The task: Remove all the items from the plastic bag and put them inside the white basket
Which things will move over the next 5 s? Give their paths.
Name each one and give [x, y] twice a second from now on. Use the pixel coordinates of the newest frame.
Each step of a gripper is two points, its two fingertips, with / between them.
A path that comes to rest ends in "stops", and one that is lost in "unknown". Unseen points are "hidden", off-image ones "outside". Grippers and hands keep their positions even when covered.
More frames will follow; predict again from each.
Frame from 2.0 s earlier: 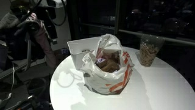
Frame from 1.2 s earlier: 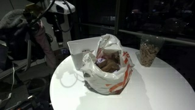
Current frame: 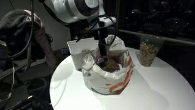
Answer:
white and red plastic bag: [108, 68] [108, 68] [110, 69] [114, 71] [113, 71] [111, 70] [107, 67] [104, 64] [104, 64] [105, 65] [106, 68]
brown plush moose: [110, 66] [110, 66] [114, 69] [119, 72] [116, 71] [111, 67] [95, 57] [86, 34] [83, 13] hidden hidden
purple checkered cloth: [108, 67] [108, 67] [113, 73] [120, 79] [120, 78] [117, 76] [104, 70] [94, 57] [91, 48] [84, 31] [77, 24]
gripper: [106, 61]/[106, 54] [106, 62]/[106, 56] [112, 63]/[114, 56] [119, 71]/[122, 64] [111, 76]/[115, 71] [110, 72]/[111, 71] [93, 60]/[94, 60] [83, 37]/[85, 36] [82, 18]/[83, 18] outside outside

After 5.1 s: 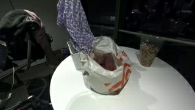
brown plush moose: hidden hidden [83, 38] [84, 41] [84, 44] [85, 47] stops
purple checkered cloth: [76, 23] [78, 34] [80, 46] [81, 51] stops
gripper: outside [77, 10]/[77, 9] [82, 33]/[81, 32] [83, 46]/[83, 46] [82, 43]/[82, 40] [81, 38]/[84, 34] [83, 50]/[88, 47] [95, 58]/[99, 55] [100, 50]/[105, 48] [105, 46]/[108, 44] [103, 52]/[103, 49]

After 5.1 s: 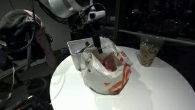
white and red plastic bag: [106, 68] [105, 69] [104, 68] [103, 68] [104, 70] [105, 71] [105, 71] [104, 71] [102, 71] stops
red and green plush toy: hidden hidden hidden hidden hidden hidden hidden [100, 72] [98, 68] [95, 61] [86, 46]
pink cloth: [110, 66] hidden [104, 66] [105, 66] [105, 67] hidden hidden [104, 69] [102, 70] stops
gripper: [102, 53]/[101, 49] [94, 59]/[90, 54] [89, 67]/[83, 62] [90, 71]/[86, 65] [93, 80]/[90, 72] [90, 83]/[89, 74] [91, 81]/[90, 75] [92, 71]/[92, 71] [95, 58]/[95, 58] [91, 50]/[91, 49] [80, 33]/[80, 33]

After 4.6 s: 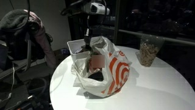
red and green plush toy: [94, 59] [84, 42] [79, 30] [78, 35] [77, 45] [77, 52] stops
gripper: [88, 48]/[88, 48] [78, 27]/[78, 27] [74, 14]/[74, 14] [75, 23]/[75, 23] [77, 34]/[75, 32] [82, 32]/[80, 28] [91, 47]/[92, 42] [86, 62]/[91, 57] [81, 75]/[88, 70] [93, 80]/[100, 74] [108, 80]/[115, 73]

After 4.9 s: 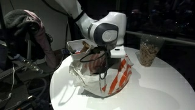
white and red plastic bag: [102, 72] [103, 72] [103, 72] [103, 71] [102, 68] [102, 65] [101, 64] stops
black bowl: [97, 79] hidden hidden hidden hidden [87, 58] [86, 51] [84, 40] [82, 30] hidden hidden
gripper: [106, 80]/[114, 73] [113, 84]/[120, 76] [117, 79]/[119, 77] [117, 70]/[117, 70] [112, 63]/[112, 62] [98, 54]/[98, 53] [90, 43]/[90, 43] [82, 25]/[82, 25] [78, 20]/[78, 20] [82, 27]/[82, 27] [86, 35]/[86, 34]

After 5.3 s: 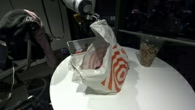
white and red plastic bag: [101, 63] [101, 63] [101, 63] [102, 65] [103, 64] [103, 65] stops
pink cloth: [99, 69] [99, 69] [99, 69] [99, 69] hidden hidden hidden hidden hidden hidden [99, 59]
gripper: [88, 36]/[86, 34] [86, 32]/[83, 27] [84, 39]/[83, 33] [87, 51]/[90, 44] [95, 55]/[101, 49] [98, 62]/[105, 56] [107, 73]/[115, 65] [112, 72]/[119, 65] [115, 72]/[118, 68] [111, 69]/[112, 68] [96, 59]/[97, 58]

